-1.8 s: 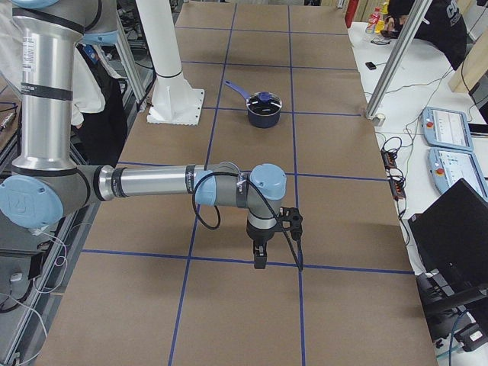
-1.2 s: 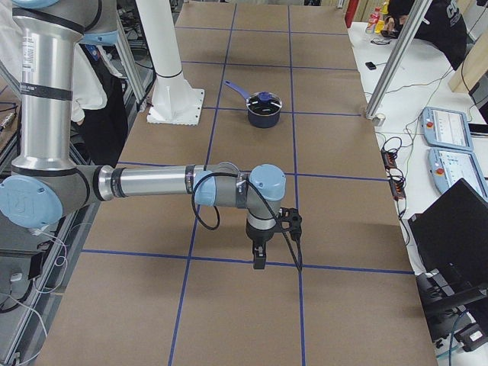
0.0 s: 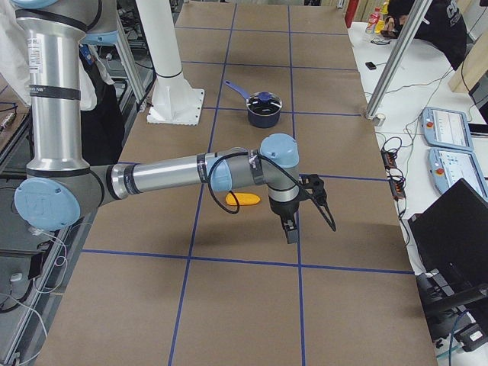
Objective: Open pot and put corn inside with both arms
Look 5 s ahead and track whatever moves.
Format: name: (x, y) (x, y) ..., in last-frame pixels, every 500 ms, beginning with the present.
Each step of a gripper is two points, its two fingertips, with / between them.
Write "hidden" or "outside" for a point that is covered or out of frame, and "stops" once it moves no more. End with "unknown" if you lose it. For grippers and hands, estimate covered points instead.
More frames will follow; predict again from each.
glass lid with blue knob: (264, 102) (264, 102) (264, 102) (264, 102) (264, 102) (264, 102) (264, 102) (264, 102) (264, 101) (262, 95) (262, 72)
robot's left gripper: outside outside outside/(285, 5) (282, 28)/(280, 35) (275, 56)/(274, 66) (269, 84)/(271, 95) (268, 95)/(270, 106) (267, 95)/(270, 106) (268, 97)/(269, 105) (266, 91)/(267, 98) (265, 65)/(263, 72)
robot's right gripper: (285, 216)/(293, 241) (290, 211)/(301, 234) (291, 206)/(300, 230) (290, 206)/(299, 230) stops

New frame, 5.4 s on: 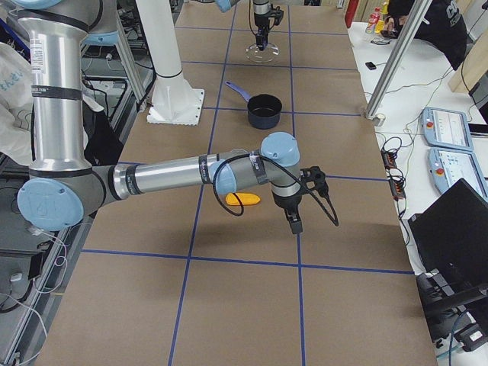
glass lid with blue knob: (262, 52) (256, 43) (254, 47) stops
robot's left gripper: (266, 47)/(263, 54) (261, 39)/(256, 44) (258, 40)/(252, 45) (257, 47)/(252, 51) (260, 45)/(253, 50) (273, 26)/(267, 32) outside/(276, 6) outside stops
robot's right gripper: (287, 206)/(296, 231) (287, 207)/(295, 231) (286, 207)/(295, 231) (286, 207)/(295, 231) (286, 207)/(295, 231) (286, 207)/(295, 231) (286, 204)/(293, 228) (286, 188)/(290, 211) (270, 183)/(271, 203) (251, 190)/(252, 208) (245, 193)/(246, 208)

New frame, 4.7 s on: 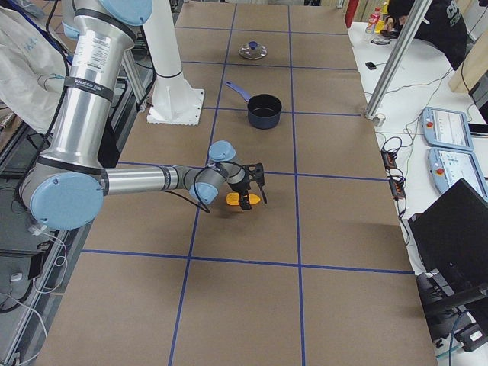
yellow corn cob: (242, 199) (242, 199) (251, 173) (261, 145) (266, 127) (265, 119) (265, 111) (265, 111) hidden (265, 111) (265, 111)
robot's right gripper: (248, 191)/(249, 209) (244, 195)/(246, 206) (246, 185)/(248, 193) (264, 145)/(265, 152) (271, 100)/(270, 106) (270, 95)/(269, 101) (272, 91)/(269, 103) (286, 99)/(285, 112) (308, 137)/(313, 152) (298, 190)/(306, 211) (264, 234)/(269, 260)

